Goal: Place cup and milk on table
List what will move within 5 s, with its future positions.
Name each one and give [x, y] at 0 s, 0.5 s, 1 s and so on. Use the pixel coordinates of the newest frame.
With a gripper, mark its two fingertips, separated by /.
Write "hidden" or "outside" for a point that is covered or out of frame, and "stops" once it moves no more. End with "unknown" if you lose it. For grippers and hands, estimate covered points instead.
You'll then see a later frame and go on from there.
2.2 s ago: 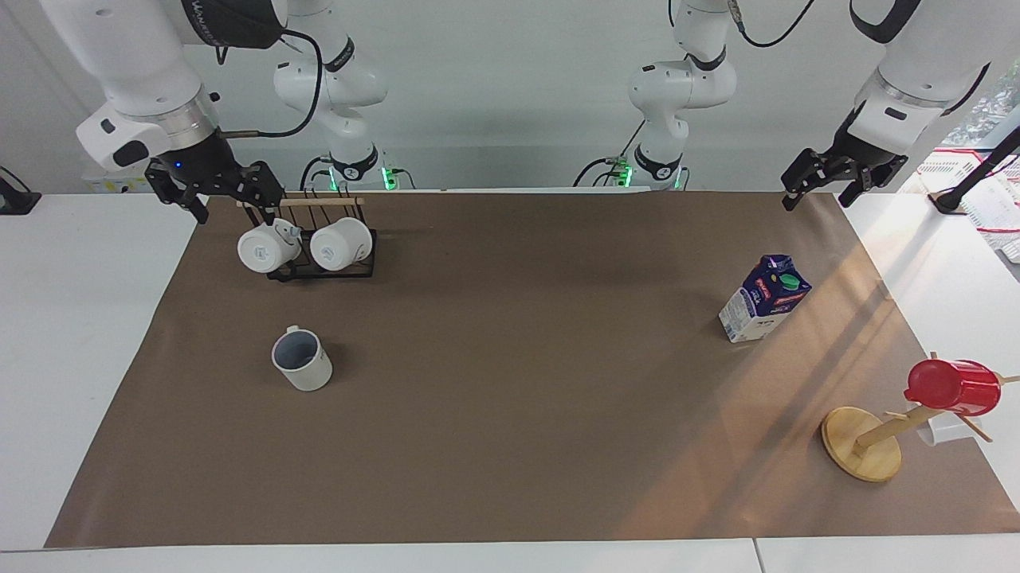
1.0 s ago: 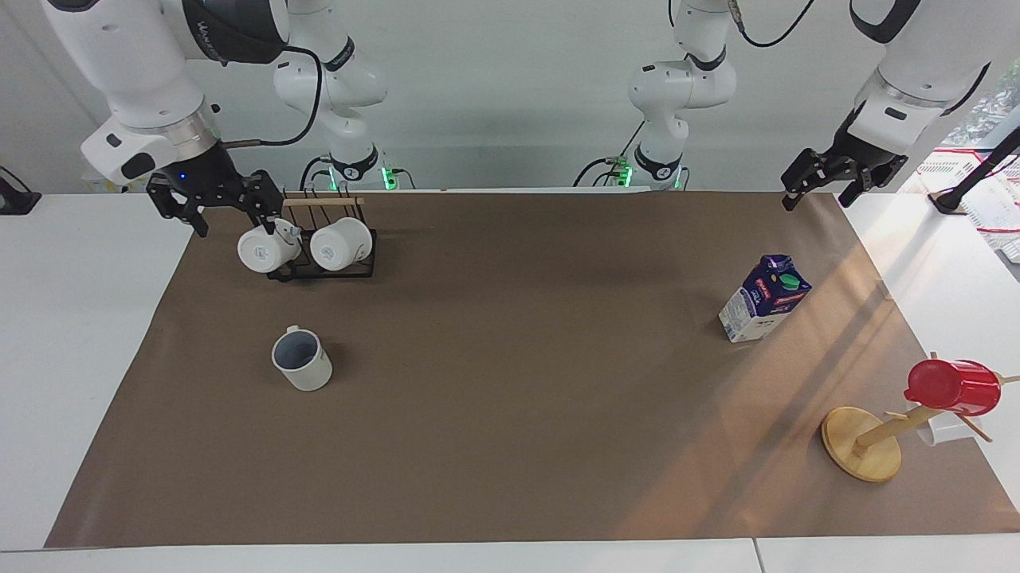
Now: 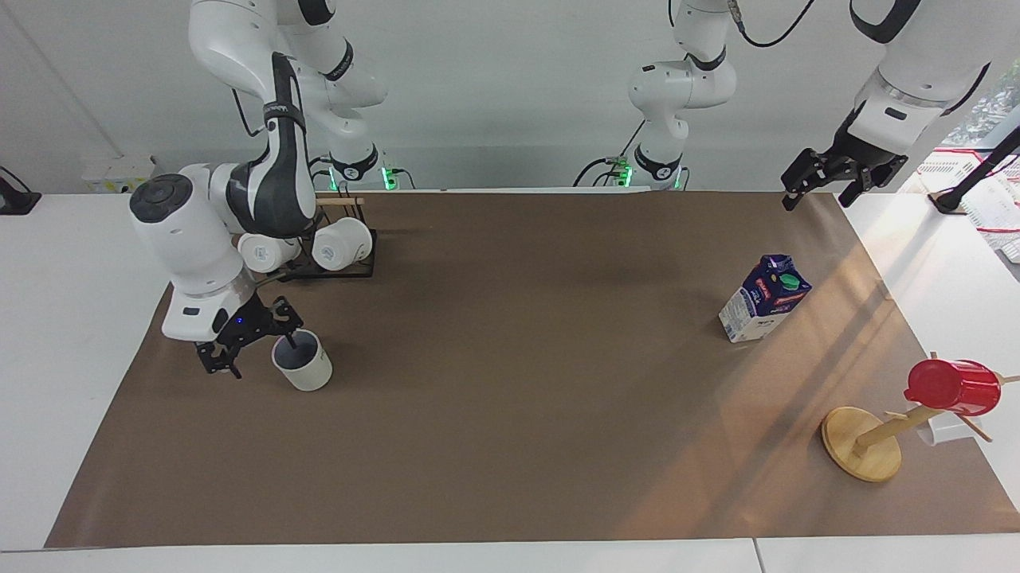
white mug with dark interior: [301, 358] [301, 358] [307, 364] [365, 351] [429, 338] [484, 329] stops
blue and white milk carton: [763, 299] [763, 299] [763, 299] [763, 299] [763, 299] [763, 299] [763, 303] [746, 297] [665, 296] [580, 306] [541, 317]
robot's left gripper: [790, 207]/[843, 203] [791, 207]/[843, 203] [789, 219]/[841, 215] [770, 257]/[816, 252] [762, 280]/[805, 274] [762, 288]/[806, 282] [771, 293]/[791, 290] [763, 278]/[784, 277] [659, 275]/[681, 273] [574, 288]/[594, 285] [529, 300]/[549, 296]
robot's right gripper: [240, 373]/[290, 347] [258, 390]/[300, 365] [283, 384]/[286, 382] [330, 364]/[332, 363] [451, 345]/[453, 344] [468, 341]/[470, 340] [463, 342]/[467, 339] [444, 336]/[484, 319] [345, 305]/[402, 299] [237, 247]/[295, 252] [183, 204]/[241, 211]

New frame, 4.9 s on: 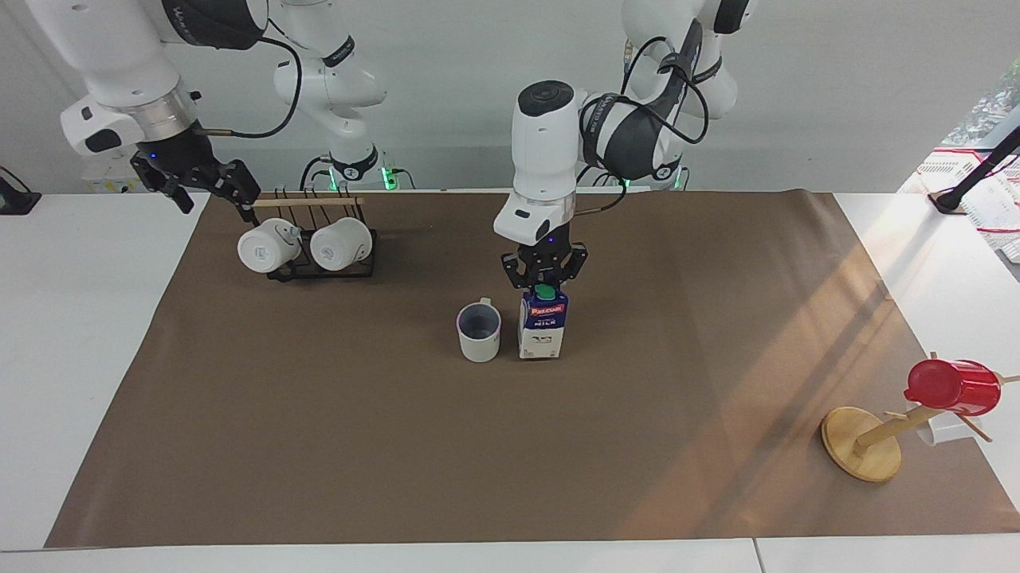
robot's left gripper: [534, 300]/[555, 296] [529, 300]/[550, 296] [527, 305]/[548, 301] [524, 307]/[545, 303] [522, 307]/[545, 303] [517, 296]/[566, 287] [609, 267]/[659, 256] [739, 254]/[791, 248] [798, 219]/[852, 214] [782, 219]/[835, 215] [780, 217]/[833, 214]
robot's right gripper: [192, 210]/[249, 218] [191, 209]/[251, 212] [197, 205]/[259, 204] [202, 208]/[265, 206] stops

